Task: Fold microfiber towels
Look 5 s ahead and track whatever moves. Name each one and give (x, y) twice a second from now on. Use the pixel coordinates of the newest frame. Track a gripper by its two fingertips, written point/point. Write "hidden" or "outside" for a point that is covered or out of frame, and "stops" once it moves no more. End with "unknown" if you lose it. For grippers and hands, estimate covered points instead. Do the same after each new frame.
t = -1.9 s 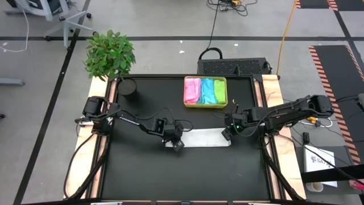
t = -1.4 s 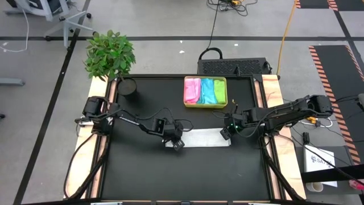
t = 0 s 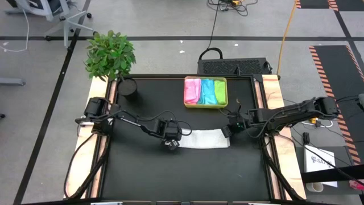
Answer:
white microfiber towel: (198, 138) (202, 138) (209, 134) (203, 135) (197, 136) (193, 137) (192, 137) (192, 138) (194, 139) (196, 139) (200, 139)
left gripper: (170, 142)/(170, 139) (173, 142)/(173, 140) (181, 140)/(181, 137) (181, 141)/(181, 138) (181, 142)/(181, 138) (177, 142)/(177, 139) (174, 143)/(174, 140) (174, 144)/(174, 141) (178, 144)/(178, 141) (182, 144)/(182, 141) (185, 144)/(185, 141)
right gripper: (226, 134)/(226, 132) (230, 132)/(230, 129) (233, 128)/(233, 125) (215, 129)/(215, 127) (197, 131)/(197, 129) (187, 129)/(187, 127) (191, 137)/(193, 132) (198, 143)/(200, 137) (204, 143)/(204, 138) (209, 142)/(208, 138) (211, 140)/(210, 137)

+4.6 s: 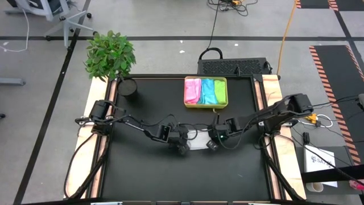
right gripper: (210, 142)/(209, 138) (211, 140)/(210, 137) (212, 138)/(212, 136) (205, 138)/(205, 135) (210, 140)/(209, 137) (216, 139)/(215, 136) (215, 142)/(215, 140) (215, 146)/(214, 143) (216, 146)/(215, 143) (212, 140)/(211, 137) (209, 138)/(208, 136)

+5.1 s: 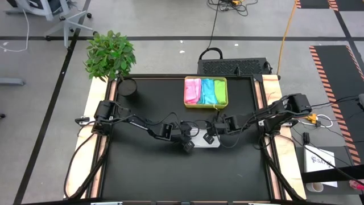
right gripper: (208, 138)/(208, 136) (212, 139)/(211, 135) (216, 139)/(215, 135) (220, 140)/(218, 135) (220, 141)/(219, 136) (220, 143)/(220, 137) (219, 142)/(219, 137) (216, 140)/(217, 135) (214, 136)/(215, 134) (214, 133)/(215, 132) (215, 132)/(215, 131)

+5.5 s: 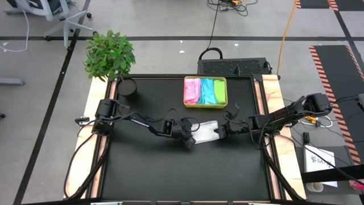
white microfiber towel: (203, 132) (201, 125) (200, 117) (206, 104) (200, 89) (206, 93) (212, 97) (216, 98) (215, 95) (212, 90) (211, 89)
left gripper: (191, 138)/(191, 135) (185, 135)/(185, 130) (180, 132)/(181, 126) stops
right gripper: (214, 131)/(214, 130) (210, 124)/(210, 123) (207, 115)/(208, 114) (209, 101)/(209, 100) (202, 89)/(203, 87) (211, 85)/(212, 84) (218, 86)/(217, 85) (223, 85)/(221, 84) (221, 85)/(220, 84) (217, 83)/(215, 80) (214, 84)/(212, 81)

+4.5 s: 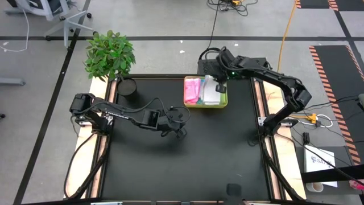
right gripper: (217, 83)/(215, 80) (214, 84)/(212, 81) (210, 85)/(209, 83) (210, 93)/(209, 90) (210, 99)/(209, 96) (211, 98)/(210, 95) (211, 93)/(210, 91) (210, 93)/(208, 90) (208, 97)/(207, 95) (206, 105)/(205, 103) (202, 108)/(201, 106)

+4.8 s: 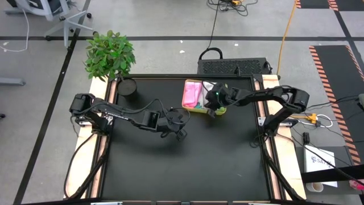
white microfiber towel: (210, 96) (209, 96) (209, 97) (209, 99) (209, 102) (209, 105) (206, 103) (203, 102) stops
yellow-green basket of colored towels: (205, 97) (205, 98) (205, 98) (205, 100) (204, 103) (204, 106) (201, 105) (198, 104) stops
left gripper: (181, 133)/(182, 128) (181, 133)/(182, 127) (181, 133)/(182, 127) (181, 132)/(182, 127) (181, 132)/(182, 126) (181, 131)/(182, 125) (181, 131)/(182, 125) (177, 130)/(178, 124) (168, 126)/(169, 123) (159, 123)/(159, 121) (154, 120)/(153, 118)
right gripper: (203, 108)/(202, 105) (199, 108)/(199, 106) (195, 109)/(195, 107) (200, 110)/(200, 109) (211, 113)/(211, 111) (222, 116)/(221, 113) (221, 112)/(220, 109) (220, 109)/(219, 107) (222, 111)/(222, 108) (225, 112)/(225, 110) (228, 117)/(228, 116)

